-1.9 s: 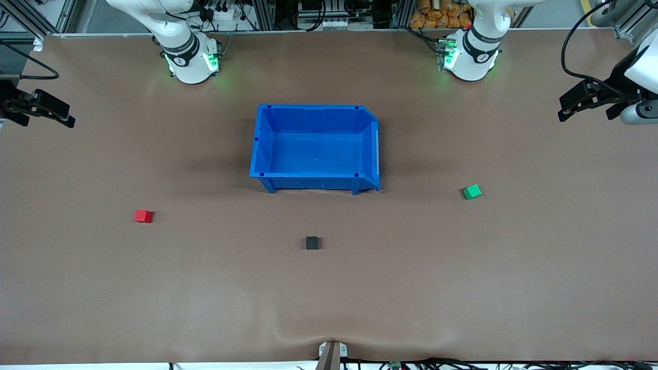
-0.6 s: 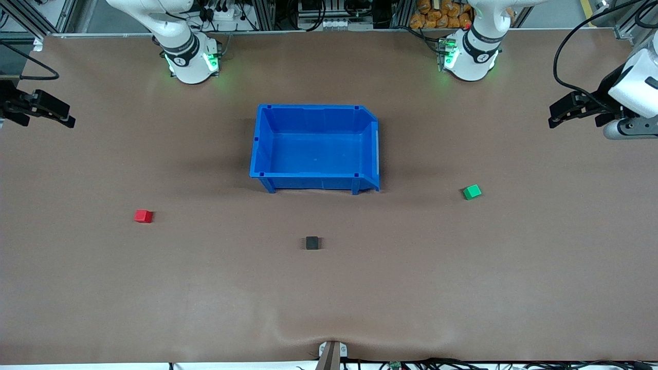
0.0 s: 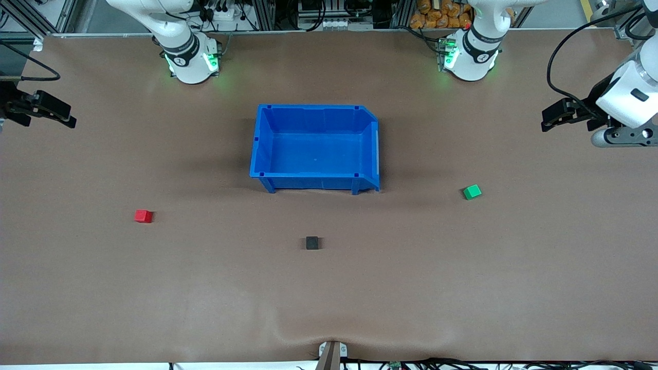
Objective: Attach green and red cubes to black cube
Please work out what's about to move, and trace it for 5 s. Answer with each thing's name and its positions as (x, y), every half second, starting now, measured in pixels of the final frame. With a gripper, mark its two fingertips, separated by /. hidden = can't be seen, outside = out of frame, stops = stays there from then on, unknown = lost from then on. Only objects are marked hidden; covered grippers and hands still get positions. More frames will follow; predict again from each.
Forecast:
green cube: (472, 192) (472, 192) (472, 192) (472, 192) (472, 192) (472, 192) (472, 192) (472, 192) (473, 192) (465, 197) (452, 205)
robot's left gripper: (546, 130)/(590, 129) (538, 132)/(581, 132) (531, 140)/(572, 140) (505, 169)/(539, 165) (488, 183)/(518, 178) (479, 194)/(507, 188) (474, 198)/(498, 193) (471, 199)/(490, 194) (473, 199)/(487, 195) (473, 199)/(483, 196) (470, 207)/(480, 201)
robot's right gripper: (32, 123)/(74, 124) (33, 123)/(74, 124) (34, 123)/(75, 124) (34, 122)/(76, 124) (37, 123)/(78, 125) (40, 126)/(81, 127) (48, 133)/(87, 134) (48, 133)/(87, 134) (51, 136)/(90, 137) (55, 146)/(93, 147) (55, 152)/(92, 154)

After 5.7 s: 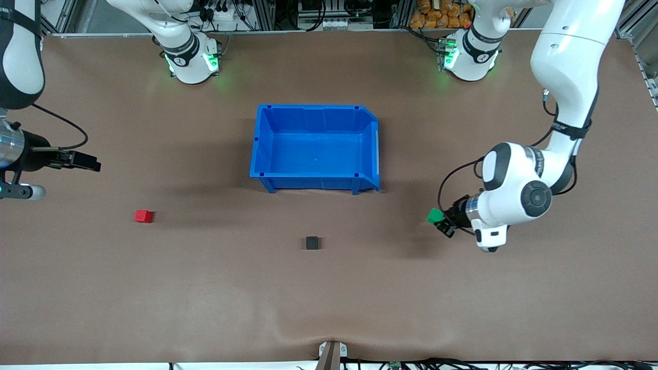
green cube: (435, 216) (395, 223) (363, 229) (341, 235) (330, 239) (327, 242) stops
robot's left gripper: (438, 224)/(444, 215) (397, 229)/(401, 218) (369, 236)/(371, 224) (345, 240)/(347, 229) (333, 243)/(334, 232) (332, 247)/(333, 236) (331, 247)/(332, 237) (330, 248)/(331, 236) (330, 250)/(334, 224) (349, 244)/(357, 215) (395, 219)/(416, 194)
robot's right gripper: (63, 165)/(98, 167) (68, 170)/(103, 172) (70, 174)/(105, 176) (75, 179)/(109, 181) (81, 182)/(114, 185) (86, 186)/(118, 188) (92, 195)/(123, 198) (94, 198)/(124, 201) (99, 205)/(129, 208) (105, 209)/(133, 212) (109, 213)/(136, 217)

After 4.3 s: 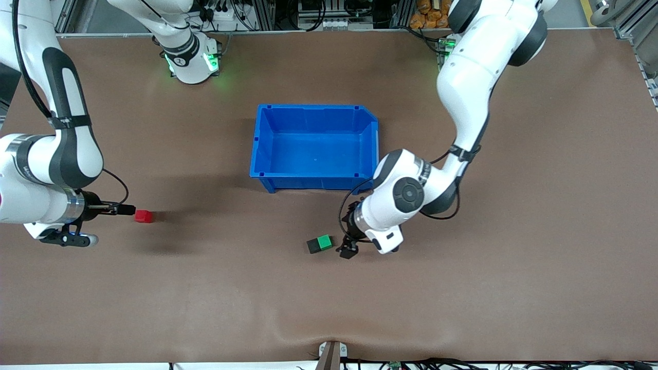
red cube: (144, 216) (144, 216) hidden hidden hidden hidden hidden (152, 214) (161, 213) (173, 211) (186, 211)
robot's left gripper: (340, 248)/(346, 219) (371, 230)/(386, 202) (451, 201)/(479, 179) (501, 173)/(533, 153) (531, 154)/(573, 143) (540, 138)/(585, 131) (545, 129)/(590, 126) (548, 108)/(594, 107) (552, 107)/(597, 106) (564, 106)/(610, 105) (564, 106)/(610, 105)
robot's right gripper: (104, 207)/(132, 210) (106, 211)/(134, 214) (115, 216)/(142, 219) (122, 216)/(148, 219) (129, 214)/(153, 217) (139, 215)/(149, 216) (139, 213)/(149, 215) (146, 210)/(156, 214) (156, 208)/(165, 214) (168, 206)/(176, 213) (182, 207)/(189, 216)

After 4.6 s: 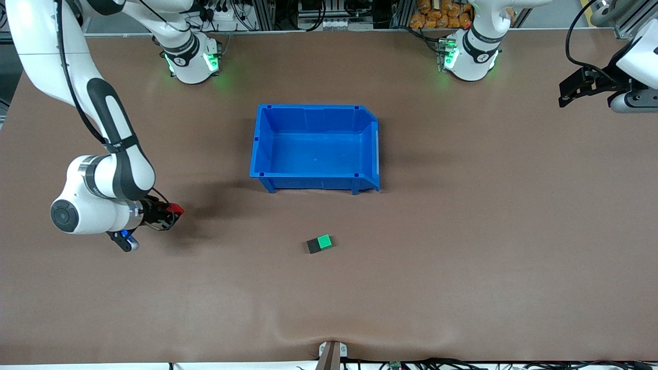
red cube: (175, 211) (189, 212) (202, 213) (218, 214) (230, 217) (245, 218) (258, 223) (268, 232) (278, 241) (282, 246) (289, 248)
robot's left gripper: (564, 106)/(610, 105) (564, 106)/(610, 105) (564, 107)/(611, 106) (569, 114)/(617, 113) (556, 140)/(602, 140) (565, 140)/(612, 140) (565, 137)/(612, 136) (564, 137)/(611, 136) (563, 135)/(609, 135) (559, 130)/(605, 130) (559, 128)/(604, 129)
robot's right gripper: (170, 206)/(178, 214) (186, 207)/(193, 216) (201, 207)/(206, 217) (217, 209)/(221, 220) (229, 212)/(233, 224) (245, 211)/(247, 223) (258, 217)/(259, 229) (269, 226)/(270, 238) (278, 236)/(279, 248) (281, 241)/(282, 253) (289, 243)/(290, 254)

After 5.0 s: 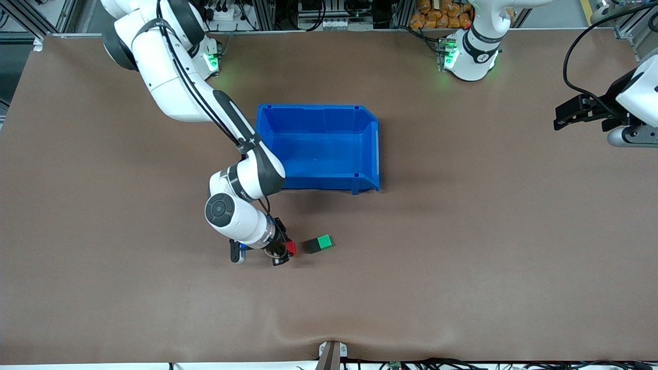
red cube: (290, 248) (295, 248) (299, 248) (301, 248) stops
robot's right gripper: (289, 243)/(290, 254) (297, 242)/(298, 254) (299, 242)/(300, 253) (299, 242)/(300, 253) (300, 242)/(301, 254) (304, 240)/(305, 251) (306, 239)/(306, 250) (306, 238)/(305, 250) (303, 232)/(302, 255) (299, 228)/(298, 255) (294, 227)/(292, 255)

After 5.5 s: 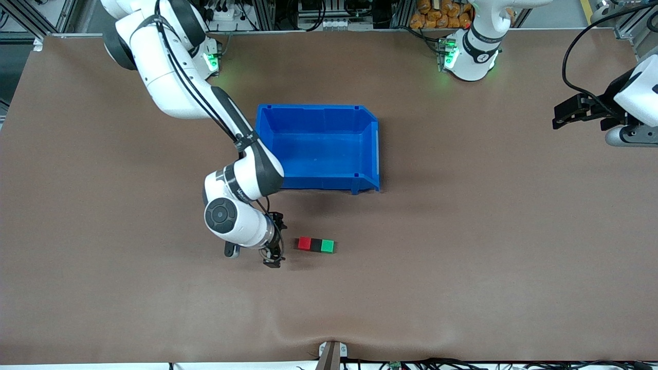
robot's right gripper: (284, 229)/(282, 258) (263, 226)/(266, 255) (246, 223)/(254, 252) (240, 216)/(248, 246) (216, 212)/(229, 242) (191, 209)/(208, 238) (161, 204)/(183, 229) (135, 198)/(162, 220) (110, 194)/(139, 212) (84, 188)/(118, 201) (56, 175)/(94, 184)

